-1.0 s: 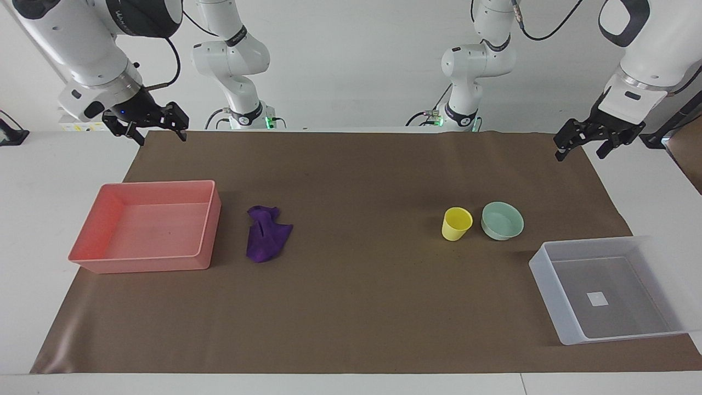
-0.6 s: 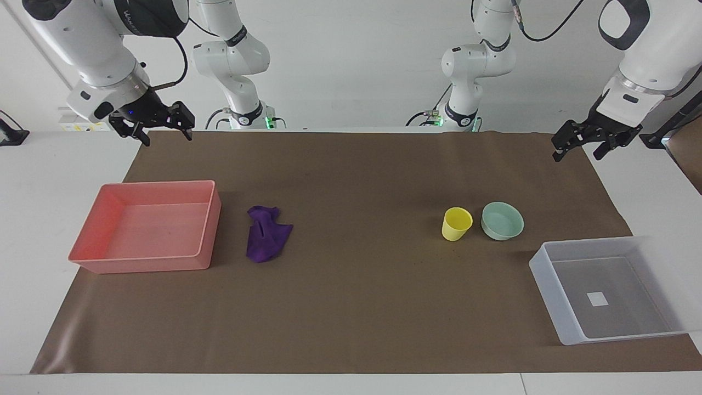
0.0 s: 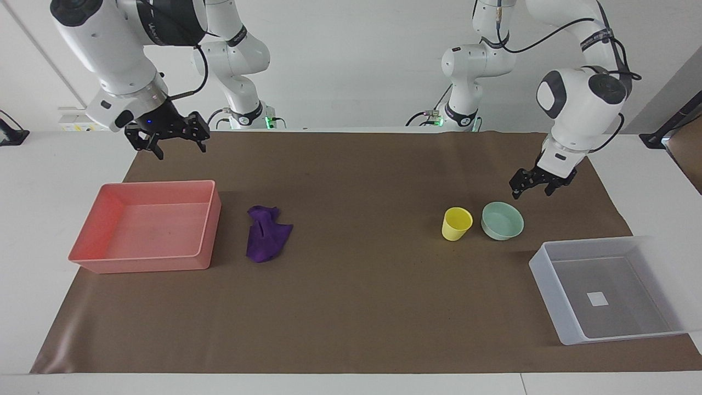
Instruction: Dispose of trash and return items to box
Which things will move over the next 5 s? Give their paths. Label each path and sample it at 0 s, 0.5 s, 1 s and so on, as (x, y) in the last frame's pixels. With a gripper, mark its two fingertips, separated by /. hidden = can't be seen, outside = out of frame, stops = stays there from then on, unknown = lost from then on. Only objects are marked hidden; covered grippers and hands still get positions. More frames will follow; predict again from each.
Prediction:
purple cloth: (267, 234) (267, 234) (267, 234) (267, 235) (257, 230) (230, 214) (190, 202) (159, 207) (167, 216) (173, 224) (174, 225)
pale green bowl: (502, 221) (502, 221) (503, 220) (535, 212) (589, 228) (606, 294) (598, 305) stops
robot's left gripper: (517, 197)/(548, 193) (503, 222)/(531, 218) (506, 227)/(519, 225) (551, 202)/(552, 202) (614, 224)/(614, 224) (620, 287)/(620, 287) (605, 299)/(610, 296) (613, 284)/(633, 272) (538, 221)/(567, 215) (459, 212)/(487, 209) (461, 222)/(475, 220)
robot's right gripper: (162, 156)/(201, 149) (202, 197)/(237, 189) (236, 229)/(268, 220) (255, 247)/(281, 239) (262, 244)/(268, 242) (226, 224)/(232, 222) (181, 213)/(187, 212) (152, 218)/(158, 218) (160, 226)/(167, 226) (151, 223)/(177, 221) (170, 212)/(204, 206)

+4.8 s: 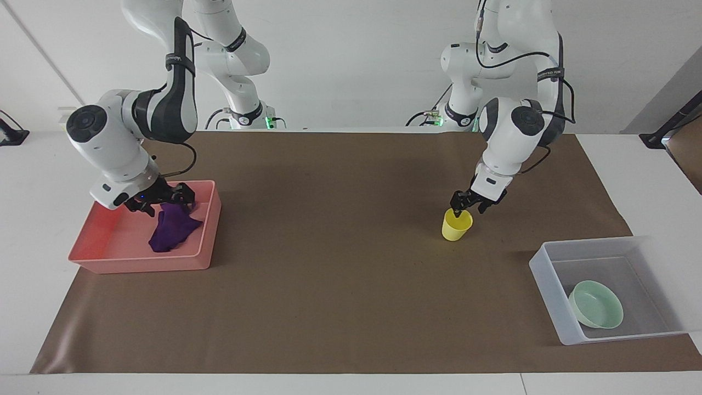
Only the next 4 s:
yellow cup: (456, 224) (468, 222) (538, 211) (597, 217) (614, 273) (609, 295) (610, 303) stops
robot's left gripper: (456, 217)/(479, 213) (469, 223)/(470, 223) (507, 204)/(508, 204) (624, 210)/(625, 209) (626, 266)/(627, 266) (622, 288)/(623, 288) (610, 292)/(627, 281) (583, 222)/(613, 213) (560, 154)/(597, 152)
robot's right gripper: (154, 213)/(188, 209) (192, 208)/(226, 204) (187, 175)/(223, 171) (179, 151)/(217, 145) (180, 151)/(218, 144) (180, 151)/(217, 145) (179, 151)/(216, 145) (176, 147)/(214, 141) (175, 147)/(212, 141)

